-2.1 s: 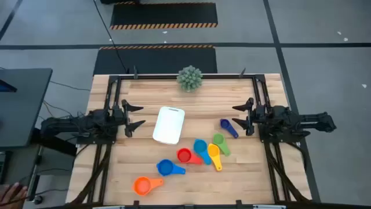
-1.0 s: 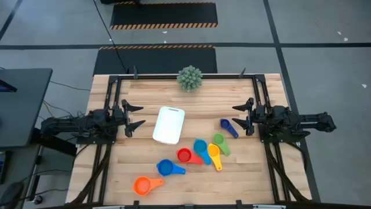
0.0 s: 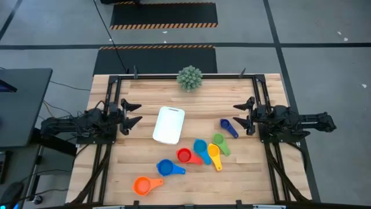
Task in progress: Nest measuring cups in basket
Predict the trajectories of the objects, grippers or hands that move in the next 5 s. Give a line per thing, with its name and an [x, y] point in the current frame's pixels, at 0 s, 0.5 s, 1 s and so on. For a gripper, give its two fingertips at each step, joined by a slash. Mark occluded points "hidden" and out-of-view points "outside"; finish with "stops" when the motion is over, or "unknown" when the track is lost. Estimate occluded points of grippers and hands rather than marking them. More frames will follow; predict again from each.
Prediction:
robot's left gripper: [142, 105]/[142, 116] [143, 107]/[143, 118] [144, 116]/[142, 130] [152, 119]/[150, 131] [162, 131]/[161, 142] [171, 142]/[171, 153] [176, 155]/[175, 167] [173, 162]/[173, 173] [176, 164]/[175, 176] [176, 166]/[176, 178] [175, 168]/[175, 179]
robot's right gripper: [232, 117]/[233, 106] [236, 115]/[235, 104] [234, 116]/[233, 106] [227, 122]/[226, 111] [223, 128]/[222, 116] [221, 136]/[219, 124] [212, 140]/[210, 127] [210, 143]/[208, 130] [212, 149]/[210, 135] [215, 154]/[212, 141] [216, 154]/[214, 141]

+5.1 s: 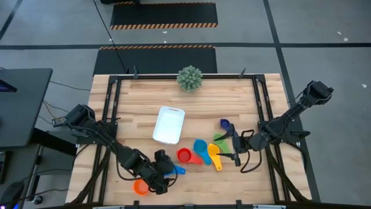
orange measuring cup: [147, 186] [147, 186] [147, 186] [147, 186] [147, 186] [147, 186] [147, 185] [146, 182] [146, 178] [147, 173] [147, 170]
robot's left gripper: [174, 168]/[175, 179] [169, 162]/[171, 173] [173, 164]/[175, 174] [154, 173]/[157, 183] [140, 171]/[143, 181] [139, 172]/[142, 182] [139, 175]/[141, 181] [137, 169]/[138, 172] [143, 160]/[143, 163] [145, 158]/[145, 163] [155, 160]/[156, 166]

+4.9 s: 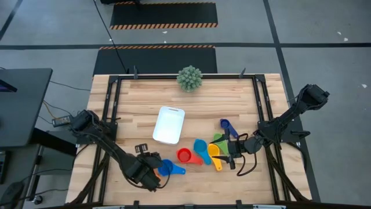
large blue measuring cup: [170, 168] [170, 168] [169, 167] [169, 167] [167, 168] [165, 170] [160, 172] [147, 174] [147, 172] stops
robot's left gripper: [150, 158]/[152, 165] [168, 169]/[170, 176] [168, 168]/[169, 174] [168, 168]/[169, 175] [165, 170]/[166, 174] [165, 172]/[165, 173] [152, 178]/[152, 179] [141, 179]/[141, 179] [141, 178]/[141, 178] [142, 175]/[141, 177] [141, 175]/[141, 180]

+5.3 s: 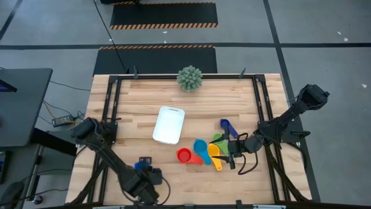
red measuring cup: [188, 156] [188, 156] [188, 156] [188, 156] [182, 163] [163, 169] [149, 171] stops
robot's left gripper: [151, 173]/[151, 180] [175, 160]/[176, 168] [185, 156]/[186, 164] [185, 159]/[185, 163] [179, 168]/[179, 168] [156, 177]/[156, 178] [141, 175]/[141, 176] [142, 175]/[142, 176] [141, 174]/[140, 177] [138, 167]/[138, 172] [131, 175]/[131, 178]
robot's right gripper: [211, 156]/[209, 143] [211, 154]/[210, 142] [215, 149]/[215, 136] [215, 150]/[215, 137] stops

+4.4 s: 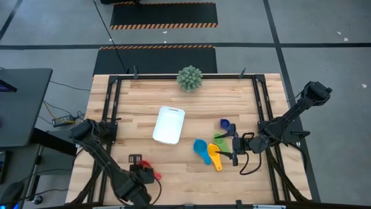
red measuring cup: [147, 170] [147, 170] [150, 169] [162, 165] [170, 162] [172, 162] stops
robot's left gripper: [139, 169]/[139, 174] [130, 173]/[130, 176] [132, 173]/[134, 178] [146, 165]/[149, 172] [160, 161]/[162, 168] [162, 159]/[162, 166] [161, 165]/[160, 172] [159, 169]/[158, 176] [155, 165]/[154, 171] [152, 161]/[150, 167] [151, 159]/[148, 165]
robot's right gripper: [215, 151]/[214, 138] [215, 151]/[214, 138] [215, 152]/[214, 139] [215, 152]/[214, 139] [213, 150]/[213, 138] [204, 154]/[205, 143] [194, 158]/[197, 146] [191, 161]/[194, 150] [191, 158]/[195, 148] stops

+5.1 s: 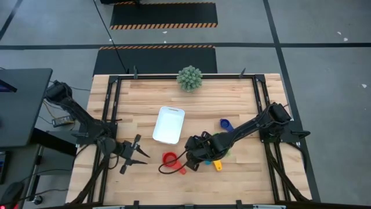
teal measuring cup: [202, 150] [202, 150] [202, 150] [202, 150] [201, 151] [198, 154] [193, 156] [179, 160] [172, 164] stops
robot's left gripper: [150, 157]/[148, 163] [145, 148]/[143, 154] [144, 150]/[141, 155] [145, 156]/[142, 162] [148, 161]/[145, 167] [153, 161]/[149, 169] [156, 160]/[153, 169] [161, 162]/[157, 172] [158, 160]/[155, 170] stops
robot's right gripper: [189, 155]/[194, 146] [190, 154]/[196, 145] [193, 155]/[198, 146] [197, 156]/[200, 149] [199, 154]/[200, 151] [196, 157]/[196, 156] [190, 159]/[190, 158] [174, 165]/[174, 164] [169, 168]/[169, 167] [169, 166]/[169, 164] [172, 177]/[172, 169]

